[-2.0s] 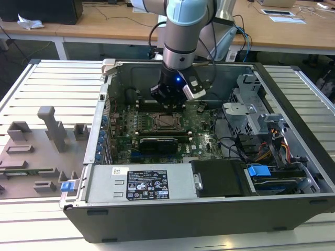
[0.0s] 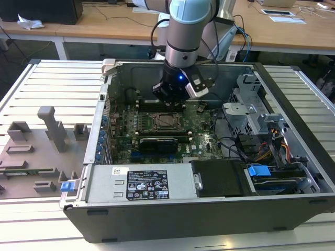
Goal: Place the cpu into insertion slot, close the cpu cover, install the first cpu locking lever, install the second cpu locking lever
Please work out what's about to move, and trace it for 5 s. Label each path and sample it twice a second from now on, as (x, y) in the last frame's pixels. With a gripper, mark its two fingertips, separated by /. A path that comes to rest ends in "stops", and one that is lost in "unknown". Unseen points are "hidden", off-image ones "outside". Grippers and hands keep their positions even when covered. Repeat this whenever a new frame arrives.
gripper: (171, 111)/(170, 111) (171, 111)/(171, 111) (171, 115)/(171, 115) (171, 117)/(171, 117) (172, 115)/(172, 115) (172, 111)/(172, 111) (173, 108)/(172, 108) (173, 105)/(173, 105) (173, 102)/(173, 102) stops

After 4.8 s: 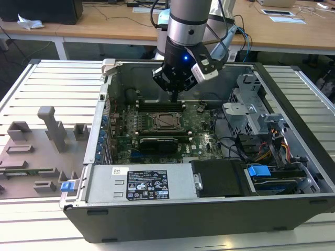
gripper: (173, 101)/(173, 101) (173, 102)/(173, 102) (174, 107)/(174, 107) (174, 110)/(174, 110) (175, 111)/(174, 111) (175, 113)/(175, 113) (175, 115)/(175, 115) (175, 117)/(175, 117) (175, 120)/(174, 120) (174, 122)/(174, 122) (174, 123)/(174, 123)

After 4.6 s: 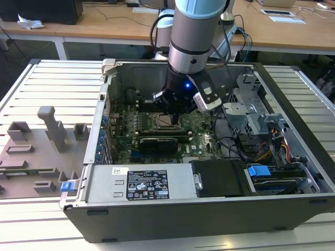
gripper: (174, 122)/(174, 122) (174, 124)/(174, 124) (174, 122)/(174, 122) (174, 119)/(174, 119) (174, 120)/(174, 120) (174, 122)/(174, 122) (174, 123)/(174, 123) (174, 124)/(174, 124) (172, 125)/(172, 125) (170, 127)/(169, 127) (166, 128)/(166, 128)

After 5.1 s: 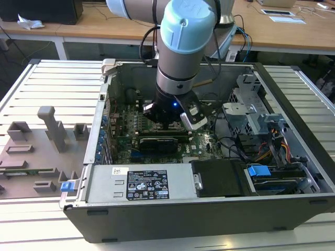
metal cpu locking lever: (160, 123) (158, 123) (156, 123) (155, 123) stops
gripper: (164, 128)/(164, 128) (159, 129)/(159, 129) (155, 129)/(155, 129) (152, 130)/(151, 130) (151, 129)/(151, 129) (151, 129)/(151, 129) (151, 130)/(151, 130) (151, 128)/(151, 128) (152, 127)/(152, 127) (160, 126)/(160, 127) (164, 128)/(164, 128)

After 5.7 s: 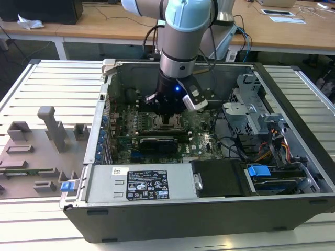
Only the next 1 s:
gripper: (166, 123)/(165, 123) (166, 117)/(166, 117) (167, 112)/(167, 112)

